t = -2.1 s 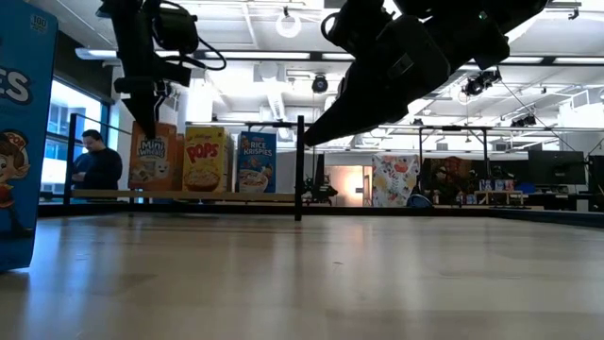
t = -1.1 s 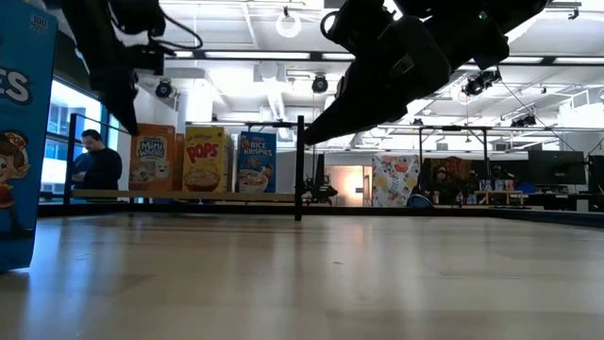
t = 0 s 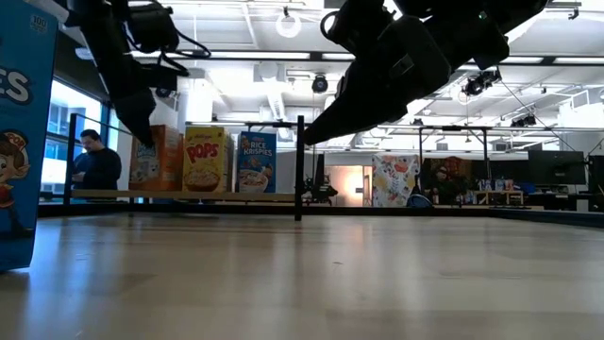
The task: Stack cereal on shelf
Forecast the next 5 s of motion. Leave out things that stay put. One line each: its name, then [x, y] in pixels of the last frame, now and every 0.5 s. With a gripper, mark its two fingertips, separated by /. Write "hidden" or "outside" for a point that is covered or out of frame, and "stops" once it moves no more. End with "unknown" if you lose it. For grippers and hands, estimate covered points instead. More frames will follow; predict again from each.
blue Rice Krispies box: [19, 135] [19, 135] [19, 135] [19, 135] [19, 135] [19, 135] [19, 135] [19, 135] [16, 133] [96, 125] [198, 117]
robot's left gripper: [150, 146]/[150, 147] [148, 141]/[149, 142] [155, 110]/[155, 109] [153, 117]/[152, 115] [102, 61]/[100, 43] outside outside outside outside outside [199, 82]/[196, 73]
robot's right gripper: [299, 159]/[299, 159] [299, 159]/[299, 159] [296, 152]/[296, 153] [304, 134]/[302, 138] [369, 118]/[369, 119] [379, 114]/[379, 114] [388, 106]/[387, 106] [388, 105]/[388, 105] [388, 105]/[387, 105] [387, 105]/[387, 105] [364, 105]/[364, 106]

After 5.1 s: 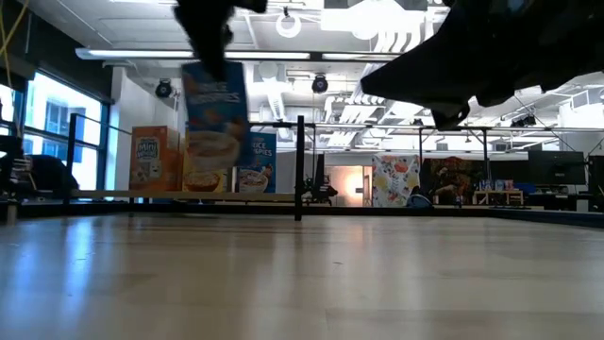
blue Rice Krispies box: [218, 115] [249, 145] [254, 152] [255, 153] [255, 159] stops
robot's left gripper: [220, 88]/[218, 81] [251, 119]/[251, 120] [255, 126]/[255, 125] [256, 125]/[256, 125] [255, 132]/[254, 133] [256, 102]/[256, 103] [255, 134]/[255, 135] [250, 145]/[250, 145] [256, 120]/[256, 120] [219, 95]/[219, 95] [190, 82]/[190, 82]
robot's right gripper: [360, 109]/[360, 110] [346, 118]/[346, 118] [346, 118]/[346, 118] [346, 118]/[346, 118] [346, 118]/[346, 118] [346, 118]/[346, 118] [346, 120]/[346, 120] [347, 127]/[347, 127] [344, 114]/[344, 114] [342, 105]/[342, 105] [353, 112]/[353, 112]

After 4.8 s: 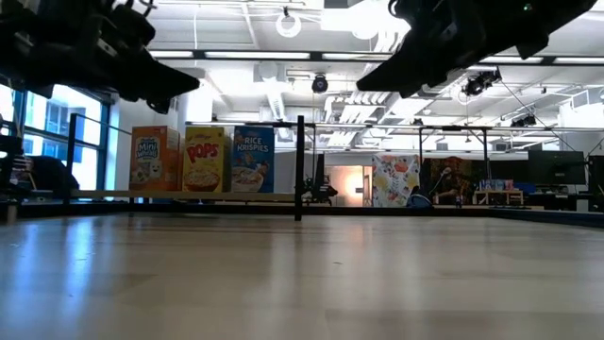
robot's left gripper: [199, 84]/[199, 84] [180, 83]/[180, 83] [175, 86]/[175, 86] [170, 89]/[170, 89] [166, 99]/[166, 97] [168, 111]/[168, 109] stops
robot's right gripper: [355, 104]/[355, 104] [366, 118]/[366, 118] [429, 123]/[429, 123] [445, 130]/[445, 130] [454, 131]/[454, 131] stops

